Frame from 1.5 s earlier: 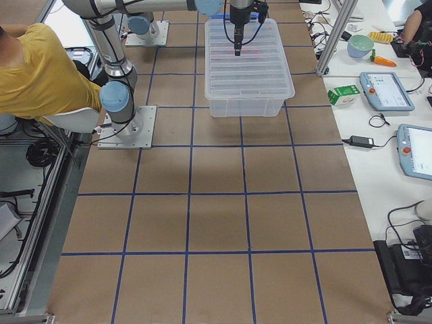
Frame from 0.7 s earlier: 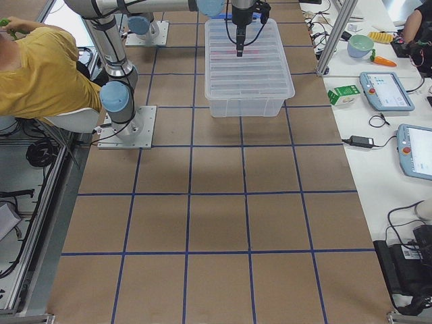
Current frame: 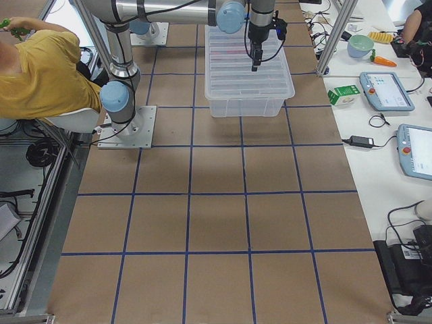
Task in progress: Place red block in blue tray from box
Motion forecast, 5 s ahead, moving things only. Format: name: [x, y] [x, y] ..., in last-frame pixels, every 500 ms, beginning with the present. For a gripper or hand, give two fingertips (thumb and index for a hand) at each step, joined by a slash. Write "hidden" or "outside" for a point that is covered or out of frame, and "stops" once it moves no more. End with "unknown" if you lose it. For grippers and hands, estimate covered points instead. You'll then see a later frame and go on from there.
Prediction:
clear plastic lid: [245, 57] [245, 57] [245, 57] [246, 60] [246, 62] [246, 67] [246, 73] [246, 79] [246, 86] [246, 89] [246, 92]
human hand: [5, 28]/[5, 21] [9, 21]/[9, 15] [12, 15]/[11, 9] [8, 14]/[7, 8] [4, 13]/[3, 7] outside outside outside outside outside outside
robot's left gripper: outside outside outside outside outside outside outside outside outside outside/[231, 4] [233, 17]/[232, 26]
robot's right gripper: [252, 57]/[254, 71] [254, 82]/[256, 96] [253, 91]/[255, 106] [252, 96]/[253, 111] [252, 101]/[253, 116] [253, 108]/[254, 124] [252, 119]/[252, 136] [251, 128]/[250, 145] [249, 136]/[248, 154] [249, 137]/[249, 156] [248, 142]/[246, 160]

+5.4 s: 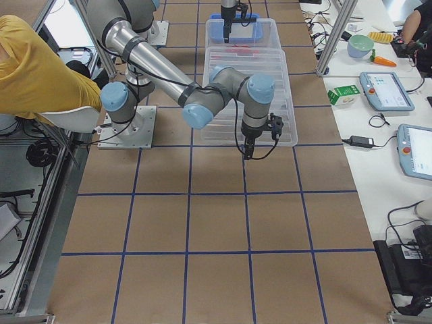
robot's left gripper: [229, 33]/[227, 42] [221, 43]/[218, 52] [218, 48]/[215, 57] [216, 50]/[215, 59] [214, 52]/[214, 61] [215, 58]/[215, 63] [218, 55]/[218, 58] [226, 28]/[227, 31] outside/[231, 2] [234, 6]/[234, 9] [232, 21]/[233, 23]
robot's right gripper: [249, 140]/[247, 159] [252, 131]/[250, 149] [247, 98]/[246, 118] [248, 62]/[245, 79] [241, 44]/[239, 58] stops

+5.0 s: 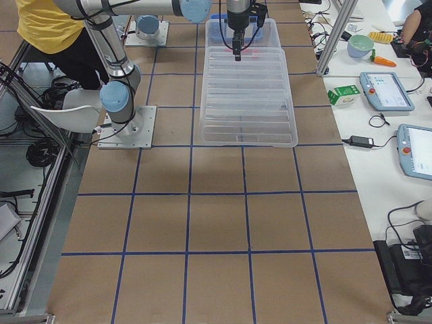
clear plastic lid: [246, 94] [246, 94] [246, 94] [246, 94] [246, 94] [246, 94] [246, 94] [246, 87] [245, 79] [244, 71] [244, 66]
robot's left gripper: [232, 21]/[233, 23] [234, 16]/[235, 22] outside/[239, 7] outside outside outside stops
robot's right gripper: [241, 46]/[238, 60] [241, 46]/[238, 60] [248, 49]/[245, 63] [257, 75]/[256, 91] [255, 131]/[256, 151] [255, 154]/[255, 174] [252, 150]/[252, 170] [253, 139]/[255, 159] [254, 129]/[257, 148] [253, 120]/[255, 138] [254, 111]/[256, 128]

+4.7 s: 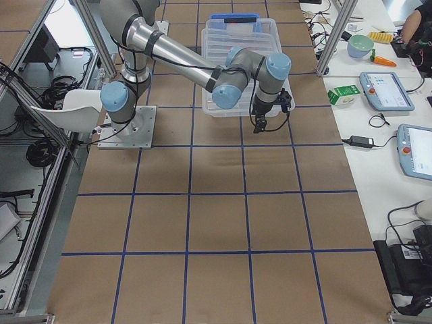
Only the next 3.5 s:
clear plastic lid: [244, 68] [243, 64] [243, 60] stops
robot's right gripper: [254, 115]/[256, 132] [255, 108]/[256, 124] [256, 101]/[257, 117] [258, 99]/[260, 115] [257, 79]/[259, 95] [243, 51]/[240, 65] [241, 38]/[239, 51] [241, 38]/[239, 51]

